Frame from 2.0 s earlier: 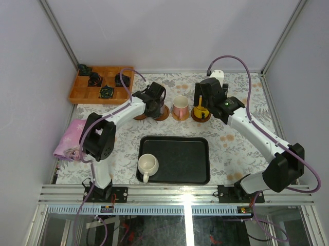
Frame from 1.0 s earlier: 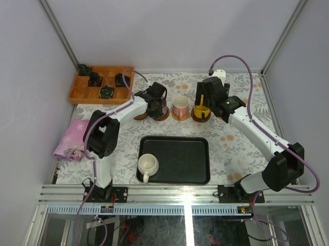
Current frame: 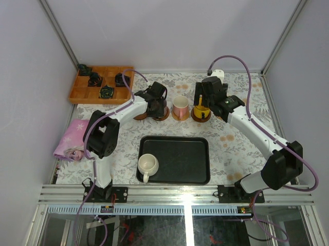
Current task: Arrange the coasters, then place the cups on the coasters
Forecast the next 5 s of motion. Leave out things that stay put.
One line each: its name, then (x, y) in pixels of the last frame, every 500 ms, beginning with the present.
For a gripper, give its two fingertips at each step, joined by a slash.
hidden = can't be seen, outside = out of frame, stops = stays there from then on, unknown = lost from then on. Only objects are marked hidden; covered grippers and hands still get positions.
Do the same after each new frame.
cream white mug: (148, 165) (148, 165) (148, 165) (148, 165) (148, 165) (148, 165) (148, 165) (149, 164) (151, 161) (148, 149) (137, 119)
robot's left gripper: (153, 116)/(159, 116) (154, 115)/(160, 115) (155, 116)/(161, 115) (152, 113)/(163, 113) (138, 125)/(155, 125) (134, 154)/(151, 153) (136, 175)/(153, 173) (143, 177)/(155, 176) (150, 172)/(152, 172) (146, 158)/(149, 158) (136, 133)/(139, 132)
robot's right gripper: (198, 99)/(216, 99) (198, 99)/(215, 100) (197, 100)/(214, 100) (197, 100)/(214, 100) (198, 101)/(216, 102) (199, 101)/(217, 102) (200, 104)/(218, 105) (201, 105)/(219, 106) (200, 105)/(219, 106) (201, 105)/(219, 106) (203, 103)/(222, 104)

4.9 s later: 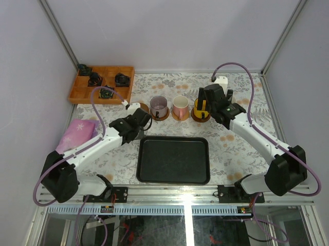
cream white mug: (138, 122) (132, 102) (137, 105) (138, 107) stops
robot's left gripper: (136, 134)/(139, 134) (130, 113)/(133, 112) (134, 109)/(136, 109) (135, 110)/(137, 110) (135, 112)/(137, 112) (133, 115)/(137, 114) (128, 116)/(141, 115) (125, 116)/(139, 114) (123, 118)/(136, 116) (119, 117)/(136, 114) (99, 98)/(116, 90)
robot's right gripper: (203, 103)/(222, 104) (201, 101)/(220, 102) (201, 103)/(219, 103) (200, 103)/(218, 104) (200, 104)/(218, 104) (200, 104)/(218, 104) (200, 104)/(217, 105) (200, 104)/(218, 105) (200, 104)/(218, 105) (202, 102)/(220, 103) (248, 91)/(265, 101)

